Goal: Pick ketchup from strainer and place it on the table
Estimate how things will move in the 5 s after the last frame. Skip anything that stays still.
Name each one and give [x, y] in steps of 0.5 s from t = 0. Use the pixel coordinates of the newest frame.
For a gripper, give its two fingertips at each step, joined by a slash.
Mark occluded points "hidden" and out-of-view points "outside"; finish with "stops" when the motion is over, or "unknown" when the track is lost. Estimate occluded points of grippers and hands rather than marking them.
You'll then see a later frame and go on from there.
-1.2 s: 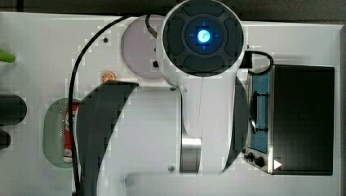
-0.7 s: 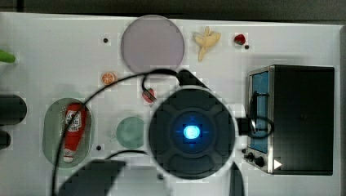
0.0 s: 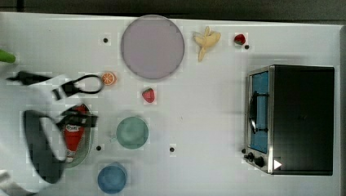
red ketchup bottle: [74, 130] [74, 130] [74, 130] [73, 130] [71, 128] [67, 124] [70, 105] [72, 92] hidden hidden [191, 113]
gripper: [91, 118]/[59, 110] [57, 128]/[26, 128] [65, 121]/[37, 121] [81, 133]/[56, 131] [81, 130]/[63, 128] [78, 127]/[61, 127] [70, 125]/[51, 122] [92, 96]/[71, 90] [172, 88]/[155, 78] [206, 115]/[193, 103] [190, 123]/[174, 112]

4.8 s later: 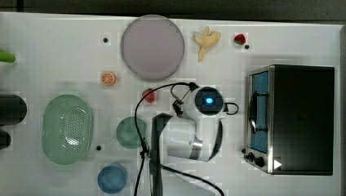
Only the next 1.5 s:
gripper: [194, 123]/[181, 113] [188, 124]/[170, 112] [197, 108]/[176, 94] [211, 96]/[183, 70]

